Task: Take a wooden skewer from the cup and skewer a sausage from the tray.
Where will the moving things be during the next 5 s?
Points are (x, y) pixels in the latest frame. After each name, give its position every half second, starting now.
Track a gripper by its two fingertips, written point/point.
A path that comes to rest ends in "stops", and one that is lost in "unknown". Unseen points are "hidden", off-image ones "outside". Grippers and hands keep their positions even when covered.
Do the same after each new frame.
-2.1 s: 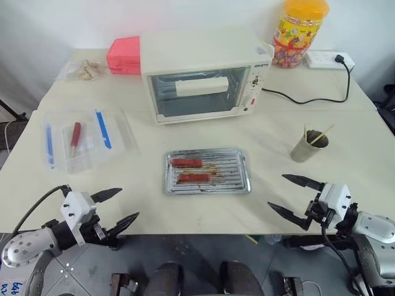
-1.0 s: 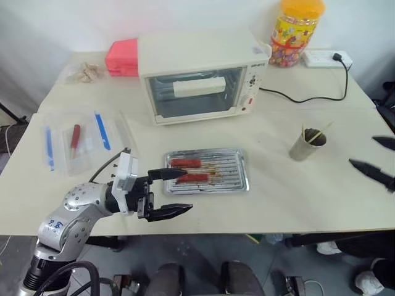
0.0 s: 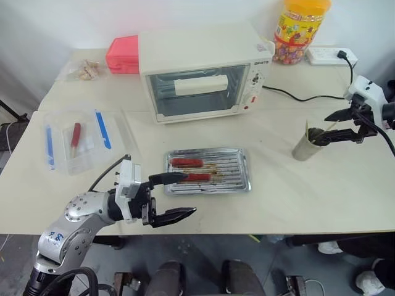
wooden skewer: (320, 136) (326, 130) (333, 123) (339, 116) (299, 134) (232, 164) (201, 175) (198, 180) (195, 177) (145, 168) (119, 165)
metal cup: (310, 144) (310, 142) (309, 138) (308, 135) (303, 135) (307, 136) (311, 137) (311, 137) (311, 137) (308, 136) (306, 136)
left gripper: (188, 176)/(197, 209) (188, 176)/(196, 209) (187, 176)/(196, 209) (186, 176)/(195, 208) (171, 173)/(180, 202) (173, 165)/(184, 194) (188, 163)/(197, 188) (197, 171)/(200, 182) (187, 178)/(188, 181) (131, 174)/(133, 176) (108, 171)/(111, 173)
right gripper: (324, 120)/(312, 139) (333, 115)/(325, 130) (346, 109)/(342, 118) (359, 102)/(358, 105) (321, 120)/(321, 124) (256, 150)/(256, 154) (224, 164)/(224, 167) (220, 170)/(220, 173) (231, 168)/(233, 180) (262, 166)/(262, 190) (245, 166)/(242, 191)

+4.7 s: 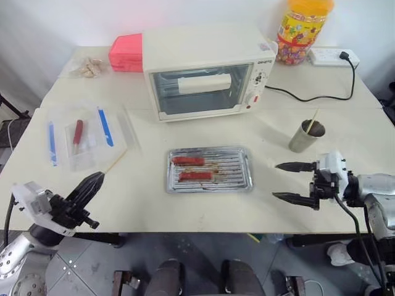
wooden skewer: (113, 165) (123, 165) (128, 165) (129, 166) (143, 172) (179, 187) (197, 193) (200, 193) (202, 192) (203, 191) (208, 188)
red sausage: (196, 176) (195, 176) (194, 176) (192, 177) (201, 180) (225, 184) (232, 187) stops
left gripper: (102, 172)/(104, 174) (112, 170)/(115, 173) (118, 170)/(121, 173) (119, 171)/(122, 173) (132, 176)/(134, 178) (164, 189)/(165, 191) (181, 193)/(181, 195) (184, 193)/(184, 195) (185, 192)/(185, 195) (186, 191)/(187, 194) (193, 187)/(193, 190)
right gripper: (275, 166)/(272, 194) (225, 166)/(222, 189) (200, 167)/(200, 183) (196, 170)/(196, 181) (204, 175)/(204, 183) (227, 180)/(228, 188) (235, 183)/(236, 190) stops

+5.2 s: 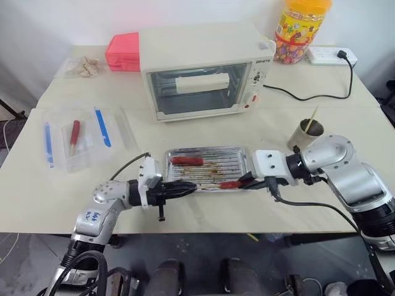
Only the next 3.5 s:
wooden skewer: (211, 186) (220, 184) (220, 183) (198, 191) (125, 160) (52, 123) (65, 132) (81, 139)
red sausage: (235, 184) (233, 183) (230, 182) (209, 190) (134, 153) (55, 113) (69, 123) (83, 131)
left gripper: (197, 185)/(197, 188) (207, 183)/(207, 185) (207, 181)/(207, 184) (183, 191)/(184, 193) (114, 165)/(116, 167) (46, 131)/(49, 132) (56, 126)/(58, 127) (67, 120)/(90, 132)
right gripper: (238, 180)/(239, 188) (236, 179)/(237, 187) (234, 177)/(235, 186) (236, 178)/(247, 209) (248, 153)/(247, 187) (256, 130)/(243, 164) (251, 126)/(236, 162) (256, 141)/(244, 178)

